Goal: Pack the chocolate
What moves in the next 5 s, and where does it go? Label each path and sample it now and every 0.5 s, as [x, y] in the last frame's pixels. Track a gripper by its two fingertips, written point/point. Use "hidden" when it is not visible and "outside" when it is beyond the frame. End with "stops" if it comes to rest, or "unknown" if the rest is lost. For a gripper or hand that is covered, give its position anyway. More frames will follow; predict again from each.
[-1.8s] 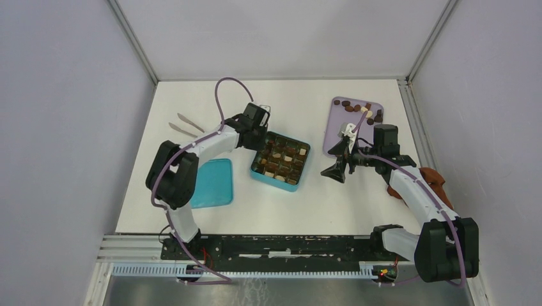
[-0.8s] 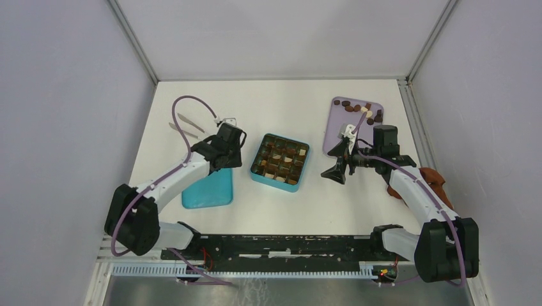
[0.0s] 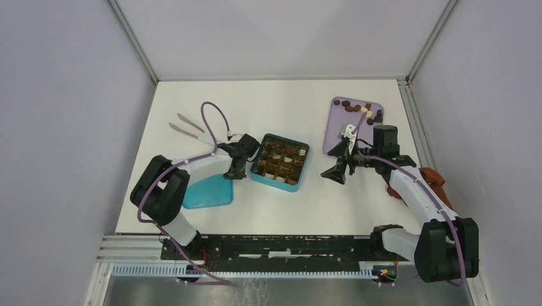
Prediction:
teal square lid: [212, 183] [212, 183] [211, 177] [215, 169] [219, 158] [224, 146] [234, 130] [249, 120] [264, 110] [282, 106] [301, 101]
robot's left gripper: [231, 177]/[234, 177] [232, 175]/[232, 175] [233, 164]/[233, 164] [234, 157]/[234, 157] [237, 151]/[237, 151] [241, 133]/[241, 133] [249, 114]/[249, 114] [257, 96]/[257, 96] [266, 85]/[266, 85] [276, 84]/[276, 84] [276, 103]/[282, 81]
robot's right gripper: [322, 174]/[327, 154] [321, 174]/[327, 154] [320, 175]/[325, 155] [319, 176]/[324, 156] [318, 177]/[321, 157] [316, 178]/[317, 155] [314, 175]/[315, 151] [299, 151]/[306, 125] [274, 135]/[290, 116] [285, 116]/[289, 113] [305, 108]/[307, 106]

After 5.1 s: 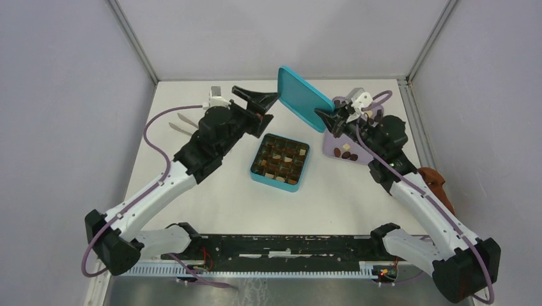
teal square lid: [306, 100] [309, 117] [303, 120] [296, 122] [288, 126] [293, 142] [302, 141] [309, 139] [312, 140] [314, 144] [314, 147]
robot's left gripper: [273, 114]/[279, 94] [296, 134]/[304, 122] [303, 125]/[312, 104] [304, 123]/[304, 121] [282, 121]/[283, 120] [287, 142]/[288, 142] [294, 137]/[294, 138] [299, 133]/[299, 134] [289, 119]/[294, 121] [245, 121]/[255, 121] [248, 151]/[250, 150]
robot's right gripper: [315, 108]/[317, 107] [323, 128]/[325, 126] [320, 130]/[321, 128] [316, 136]/[318, 132] [319, 165]/[323, 137] [317, 161]/[325, 140] [320, 156]/[328, 146] [323, 150]/[326, 145] [326, 150]/[326, 149] stops

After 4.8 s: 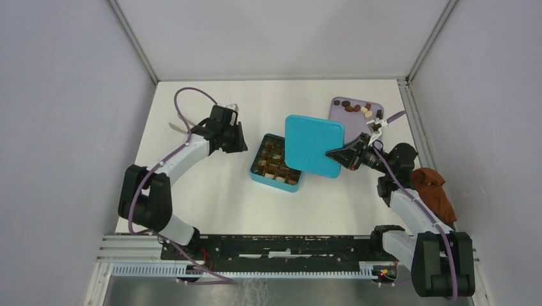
teal square lid: [314, 146] [313, 147] [312, 148] [311, 145] [299, 151] [294, 156] [294, 159] stops
teal box of chocolates: [280, 162] [286, 164] [292, 166] stops
robot's left gripper: [244, 149]/[247, 149] [248, 159]/[250, 159] [258, 171]/[260, 171] [251, 168]/[257, 169] [254, 153]/[271, 156] [255, 157]/[268, 158] [253, 166]/[265, 165] [258, 168]/[269, 168] [264, 170]/[275, 170] [266, 171]/[277, 171] [267, 172]/[279, 172]
robot's right gripper: [327, 151]/[327, 151] [326, 152]/[326, 152] [326, 152]/[326, 152] [324, 150]/[324, 149] [310, 152]/[310, 152] [306, 156]/[306, 156] [306, 159]/[306, 159] [306, 161]/[306, 161] [308, 162]/[308, 162] [308, 159]/[310, 160] [312, 160]/[315, 160]

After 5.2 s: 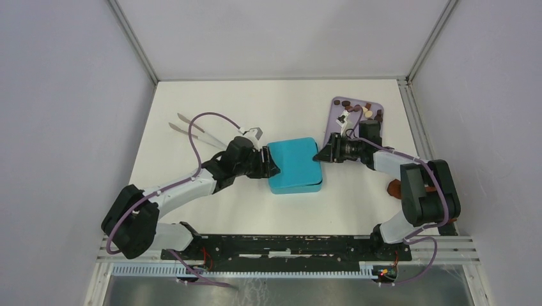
robot's left gripper: [268, 170]/[280, 170] [260, 164]/[272, 164] [252, 169]/[258, 169] [264, 169]/[268, 169] [263, 169]/[268, 169] [263, 168]/[268, 169] [263, 168]/[268, 169] [257, 163]/[267, 163] [277, 158]/[282, 159] [281, 155]/[281, 155] [281, 153]/[281, 153]
robot's right gripper: [314, 158]/[318, 158] [323, 154]/[329, 153] [332, 147]/[333, 147] [320, 163]/[320, 163] [327, 156]/[328, 155] [318, 166]/[321, 152] [313, 166]/[315, 159] [316, 161]/[318, 154] [315, 160]/[318, 154] [315, 161]/[318, 154] [312, 139]/[313, 134]

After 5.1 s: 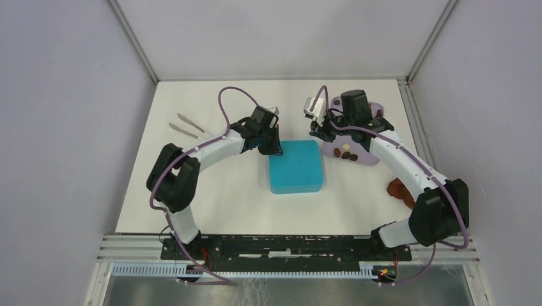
robot's left gripper: [281, 153]/[281, 153] [281, 152]/[281, 152] [271, 144]/[281, 144] [260, 126]/[272, 125] [262, 128]/[271, 127] [250, 113]/[262, 113] [261, 133]/[267, 132] [271, 138]/[276, 138] [270, 150]/[275, 149] [261, 166]/[267, 165] [257, 160]/[271, 160]
robot's right gripper: [310, 133]/[311, 130] [311, 147]/[311, 147] [315, 161]/[316, 153] [319, 196]/[317, 187] [322, 197]/[319, 188] [322, 196]/[320, 187] [320, 199]/[317, 191] [318, 202]/[315, 195] [318, 191]/[317, 183] [328, 179]/[328, 170] [320, 172]/[322, 160]

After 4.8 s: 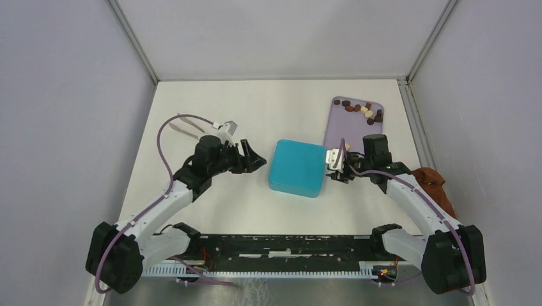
robot's left gripper: [252, 161]/[266, 161] [263, 167]/[276, 165] [271, 172]/[280, 170] [273, 173]/[278, 172] [274, 173]/[278, 172] [276, 173]/[278, 173] [276, 174]/[278, 174] [269, 167]/[275, 166] [261, 183]/[261, 183] [274, 191]/[275, 191] [236, 135]/[255, 141]
robot's right gripper: [326, 174]/[327, 162] [320, 161]/[328, 150] [319, 164]/[327, 159] [318, 168]/[327, 161] [306, 155]/[307, 150] [283, 176]/[283, 175] [284, 181]/[284, 180] [332, 158]/[334, 155] [330, 172]/[331, 171] [316, 154]/[318, 152] [340, 131]/[358, 107]

